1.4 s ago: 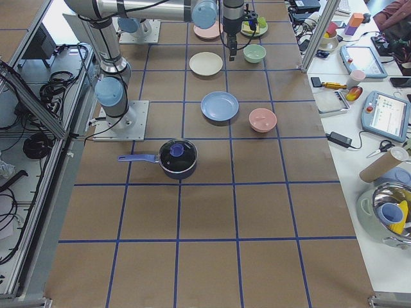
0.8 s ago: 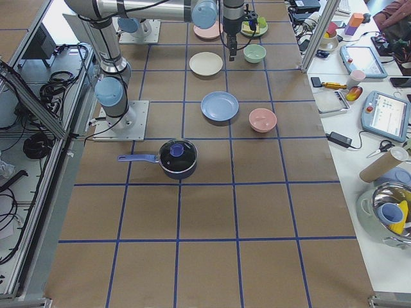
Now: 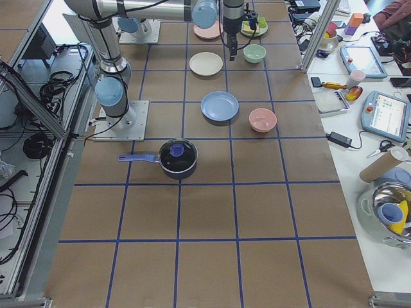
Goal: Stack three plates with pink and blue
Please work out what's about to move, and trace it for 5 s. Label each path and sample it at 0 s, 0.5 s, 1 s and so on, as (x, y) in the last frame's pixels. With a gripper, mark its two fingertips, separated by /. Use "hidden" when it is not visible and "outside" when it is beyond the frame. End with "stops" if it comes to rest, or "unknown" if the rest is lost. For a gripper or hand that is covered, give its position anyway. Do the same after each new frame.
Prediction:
robot's left gripper: outside outside outside outside outside outside (213, 16)/(213, 25) (206, 29)/(206, 38) (204, 33)/(204, 39) (204, 37)/(204, 37) (206, 34)/(206, 34)
robot's right gripper: (230, 47)/(232, 60) (230, 46)/(233, 59) (230, 45)/(232, 57) (229, 34)/(231, 46) (228, 30)/(230, 44) (228, 27)/(231, 40) (231, 36)/(233, 49) (234, 53)/(236, 66) (229, 88)/(229, 102) (223, 106)/(222, 119) (219, 113)/(217, 125)

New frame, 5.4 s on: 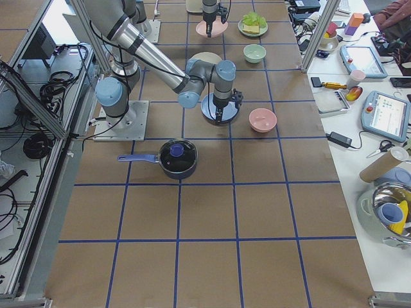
pink plate: (212, 28) (208, 41) (206, 52) (206, 57) (206, 61) stops
blue plate: (220, 106) (220, 106) (219, 106) (219, 106) (218, 106) (222, 105) (225, 97) (225, 79) (219, 60) (212, 56) (206, 62)
robot's left gripper: (209, 35)/(209, 36) (206, 49)/(206, 49) (201, 62)/(201, 62) (201, 66)/(200, 67) (207, 58)/(204, 67) (216, 31)/(214, 41) (216, 8)/(217, 16) outside outside stops
robot's right gripper: (219, 111)/(218, 124) (218, 111)/(217, 124) (217, 115)/(216, 123) (216, 117)/(216, 125) (217, 120)/(217, 122) (219, 119)/(219, 120) (224, 109)/(224, 109) (225, 90)/(225, 91) (218, 66)/(218, 67) (205, 63)/(205, 63) (202, 67)/(202, 68)

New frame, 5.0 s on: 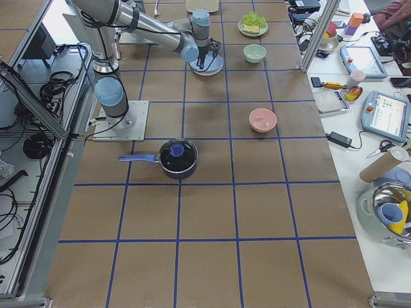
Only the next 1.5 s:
robot's right gripper: (202, 67)/(202, 68) (210, 62)/(208, 71) (229, 60)/(229, 71) (235, 45)/(237, 58)

